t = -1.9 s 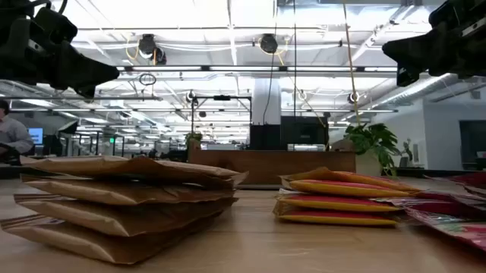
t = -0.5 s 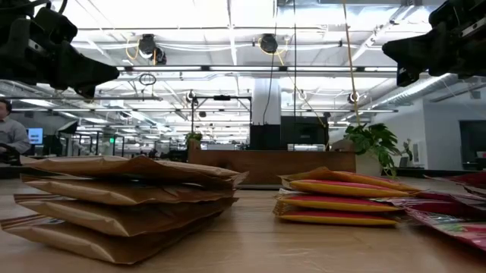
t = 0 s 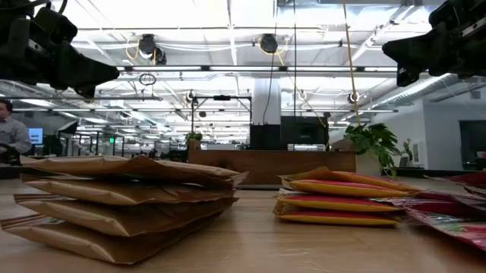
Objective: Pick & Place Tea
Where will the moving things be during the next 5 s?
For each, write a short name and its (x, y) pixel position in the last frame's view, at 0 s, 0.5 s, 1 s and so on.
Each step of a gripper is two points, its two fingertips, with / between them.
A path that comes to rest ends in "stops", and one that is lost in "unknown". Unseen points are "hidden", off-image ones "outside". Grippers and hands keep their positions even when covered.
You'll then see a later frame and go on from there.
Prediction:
robot's left gripper: (120, 74)/(118, 73) (120, 74)/(118, 73) (120, 74)/(118, 73) (120, 74)/(118, 73) (120, 74)/(118, 73) (120, 74)/(118, 73) (120, 74)/(118, 73) (120, 74)/(118, 73) (120, 74)/(118, 73) (120, 74)/(118, 73) (121, 64)/(120, 63)

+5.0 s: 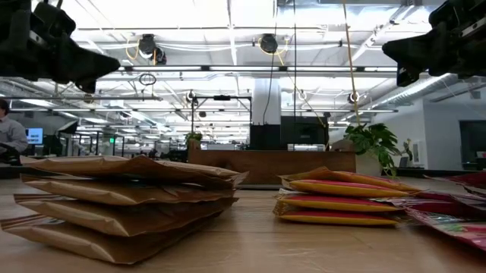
robot's left gripper: (121, 64)/(120, 63) (120, 70)/(119, 68) (128, 61)/(127, 60) (127, 54)/(125, 52) (134, 38)/(131, 35) (199, 21)/(198, 21) (277, 9)/(275, 7) outside outside outside outside
robot's right gripper: (387, 63)/(387, 63) (387, 68)/(387, 68) (384, 19)/(384, 19) (434, 19)/(434, 19) outside outside outside outside outside outside outside

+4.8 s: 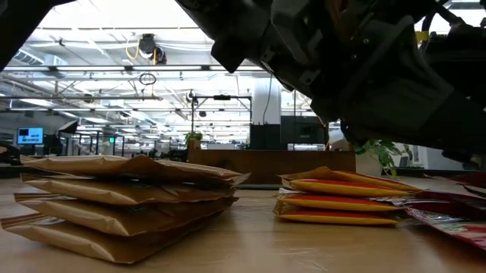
red tea packet: (475, 180) (475, 180) (475, 180) (476, 182) (478, 187) (475, 198) (474, 199) (474, 199) (471, 199) (459, 199) (454, 197)
robot's right gripper: outside outside outside outside outside outside outside outside outside outside outside/(458, 152)

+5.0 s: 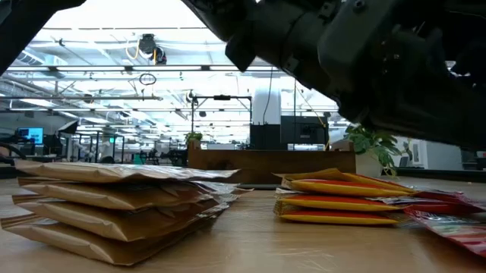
red tea packet: (454, 197) (461, 196) (468, 195) (461, 182) (432, 152) (402, 123) (364, 111) (310, 126) (312, 141) (312, 153) (308, 152)
yellow tea packet: (360, 180) (357, 181) (354, 182) (351, 183) (346, 185) (341, 186) stops
robot's left gripper: outside (442, 181)/(443, 181) (443, 205)/(444, 205) (439, 206)/(440, 206) (432, 168)/(436, 169) (246, 19)/(245, 18) (186, 47)/(185, 45) (184, 55)/(182, 53) (183, 57)/(182, 55) (183, 57)/(181, 56) (189, 62)/(187, 60)
robot's right gripper: outside/(458, 152) (441, 181)/(431, 186) (444, 205)/(437, 211) (471, 222)/(464, 230) (446, 200)/(445, 201) (425, 146)/(425, 146) (333, 75)/(333, 75) (309, 120)/(309, 120) (320, 139)/(320, 139) (316, 147)/(316, 147) (310, 142)/(310, 142)

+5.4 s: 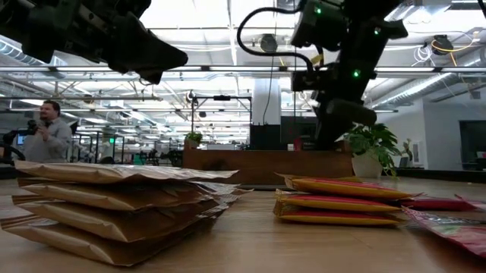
yellow tea packet: (339, 187) (339, 187) (339, 187) (339, 187) (339, 187) (339, 187) (339, 187) (348, 188) (357, 190) (367, 191) (377, 189)
robot's left gripper: (189, 59)/(188, 57) (188, 58)/(188, 57) (184, 70)/(182, 68) (157, 108)/(156, 107) (195, 100)/(194, 100) (197, 108)/(196, 108) (191, 124)/(185, 122) (191, 124)/(185, 122) (194, 117)/(189, 114) (194, 114)/(188, 111) (191, 120)/(185, 117)
robot's right gripper: (316, 155)/(316, 155) (311, 143)/(310, 139) (291, 99)/(290, 99) (305, 80)/(304, 80) (315, 116)/(311, 117) (309, 140)/(281, 147) (308, 165)/(275, 168) (306, 201)/(272, 198) (301, 147)/(268, 152) (305, 164)/(268, 163) (321, 198)/(279, 196)

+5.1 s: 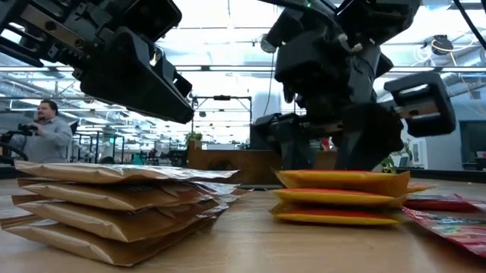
yellow tea packet: (380, 188) (383, 192) (387, 196) hidden hidden (311, 196) (306, 195) (299, 195) (294, 189) (289, 182) (285, 177)
yellow tea packet: (343, 180) (342, 184) (342, 187) (355, 189) (355, 190) (358, 184) (357, 184) (356, 186) (358, 189) (362, 192) (364, 194)
robot's left gripper: (191, 120)/(185, 118) (220, 77)/(216, 72) (319, 103)/(319, 98) (314, 162)/(323, 154) (294, 178)/(309, 168) (282, 188)/(298, 182) (278, 194)/(293, 188) (289, 209)/(304, 201) (294, 214)/(305, 207) (293, 212)/(294, 212) (291, 147)/(291, 147)
robot's right gripper: (319, 204)/(280, 201) (330, 126)/(292, 132) (384, 157)/(380, 156) (399, 207)/(398, 207) (397, 182)/(397, 182) (349, 204)/(349, 204) (372, 246)/(372, 246) (367, 238)/(367, 238) (360, 252)/(360, 252) (359, 251)/(359, 251) (374, 135)/(362, 134)

